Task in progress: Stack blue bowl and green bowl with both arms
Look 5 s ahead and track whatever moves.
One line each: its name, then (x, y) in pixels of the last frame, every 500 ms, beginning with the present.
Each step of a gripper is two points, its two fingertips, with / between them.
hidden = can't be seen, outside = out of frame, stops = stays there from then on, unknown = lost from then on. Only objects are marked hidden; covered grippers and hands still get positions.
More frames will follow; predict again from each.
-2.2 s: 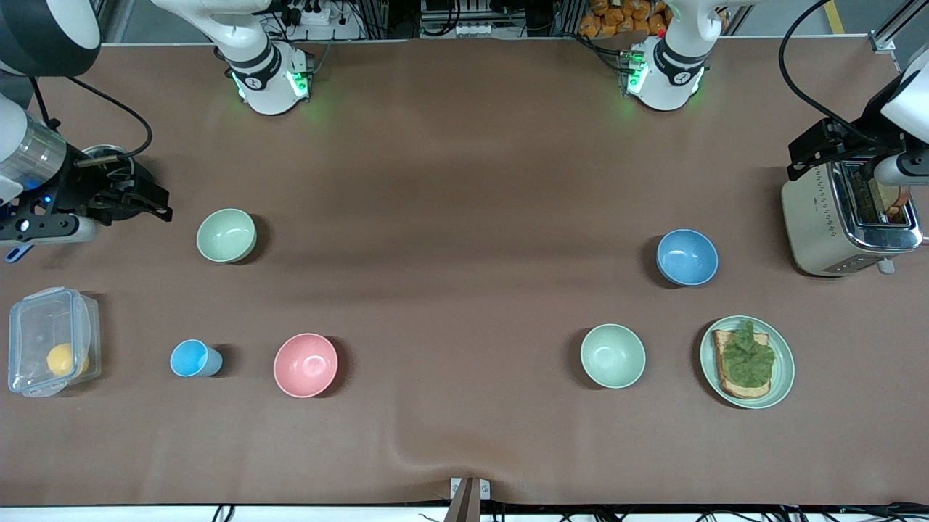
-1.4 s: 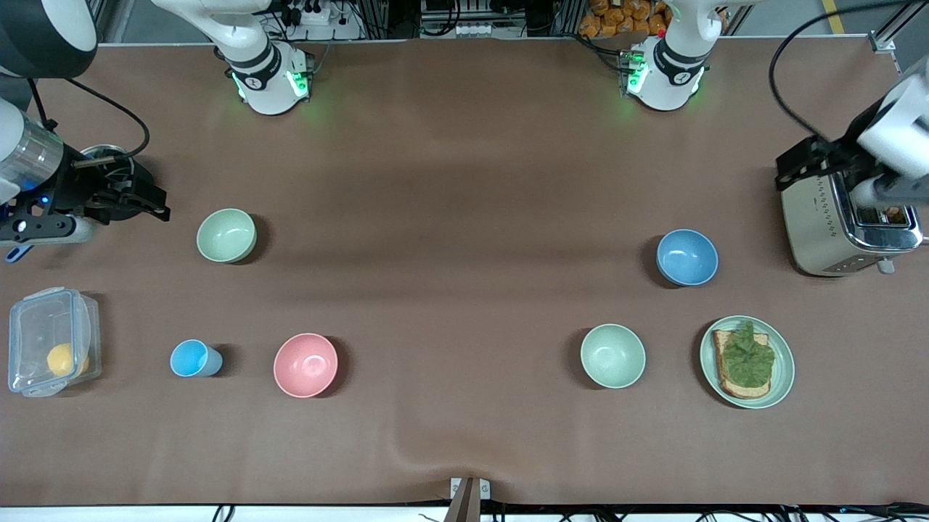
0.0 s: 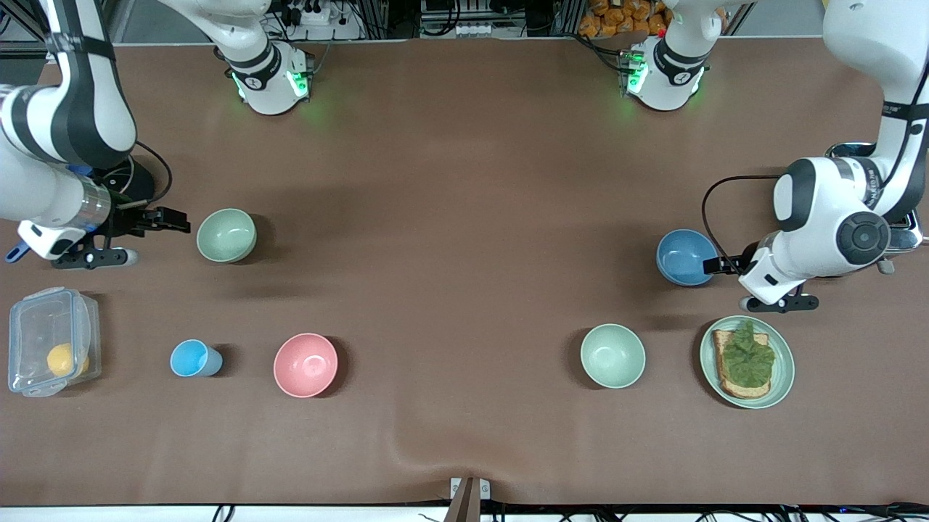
green bowl: (226, 236) (226, 236) (226, 236) (229, 235) (231, 233) (232, 231) (243, 229) (292, 222) (389, 218) (455, 226) (478, 232)
blue bowl: (687, 258) (687, 258) (687, 258) (687, 258) (684, 262) (681, 267) (678, 271) (678, 274) (668, 278) (633, 278) (597, 269)
robot's left gripper: (708, 271)/(749, 269) (698, 264)/(737, 262) (699, 262)/(731, 261) (700, 263)/(720, 262) (707, 264)/(709, 264) (707, 267)/(709, 267) (701, 270)/(703, 270) (702, 271)/(704, 271) (707, 279)/(709, 279) (663, 281)/(665, 281) (629, 269)/(631, 269)
robot's right gripper: (144, 233)/(187, 229) (165, 233)/(202, 228) (183, 235)/(215, 231) (202, 237)/(215, 236) (209, 236)/(210, 236) (209, 235)/(210, 235) (212, 230)/(213, 230) (265, 217)/(266, 217) (367, 202)/(368, 203) (440, 213)/(441, 214) (464, 216)/(465, 217)

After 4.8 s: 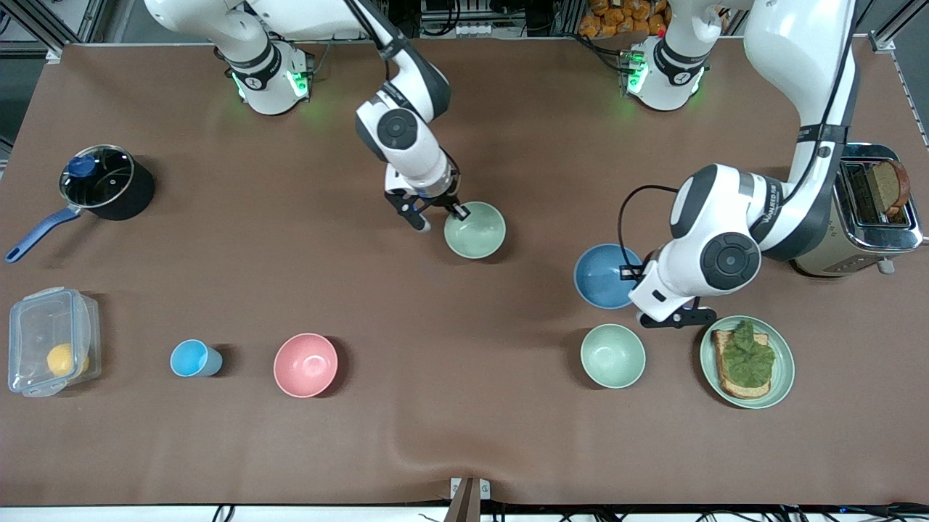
blue bowl: (608, 276) (584, 261) (561, 249) (543, 238) (531, 230) (521, 224) (507, 220) (492, 223) (483, 228) stops
robot's left gripper: (638, 274)/(641, 273) (613, 259)/(615, 259) (589, 245)/(592, 245) (571, 235)/(574, 235) (559, 226)/(562, 225) (552, 218)/(555, 218) (531, 215)/(534, 214) (520, 217)/(523, 217) (507, 222)/(509, 221) stops
robot's right gripper: (457, 214)/(458, 215) (466, 220)/(468, 221) (451, 220)/(465, 241) (441, 216)/(450, 252) (441, 228)/(444, 264) stops

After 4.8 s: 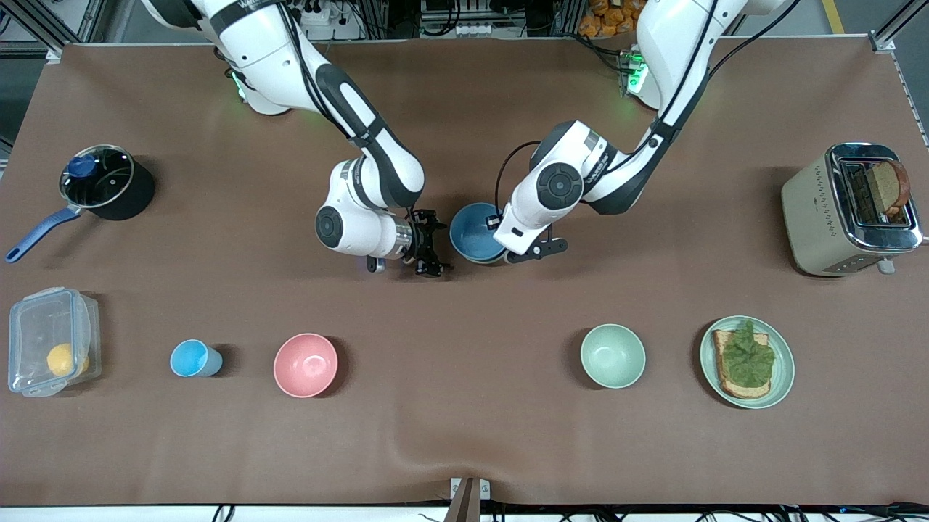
robot's left gripper: (504, 225)/(506, 224) (503, 226)/(505, 226) (501, 229)/(509, 227) (496, 237)/(526, 229) (551, 249)/(593, 236) (664, 256)/(713, 241) (735, 240)/(790, 230) (765, 222)/(824, 216) (759, 193)/(818, 188) (769, 189)/(828, 183) (772, 195)/(832, 188)
robot's right gripper: (444, 228)/(447, 264) (444, 228)/(447, 264) (444, 228)/(447, 264) (444, 228)/(447, 264) (400, 217)/(411, 252) (328, 209)/(347, 244) (258, 209)/(285, 240) (162, 220)/(200, 239) (118, 216)/(164, 224) (99, 206)/(150, 210) (94, 210)/(148, 212)

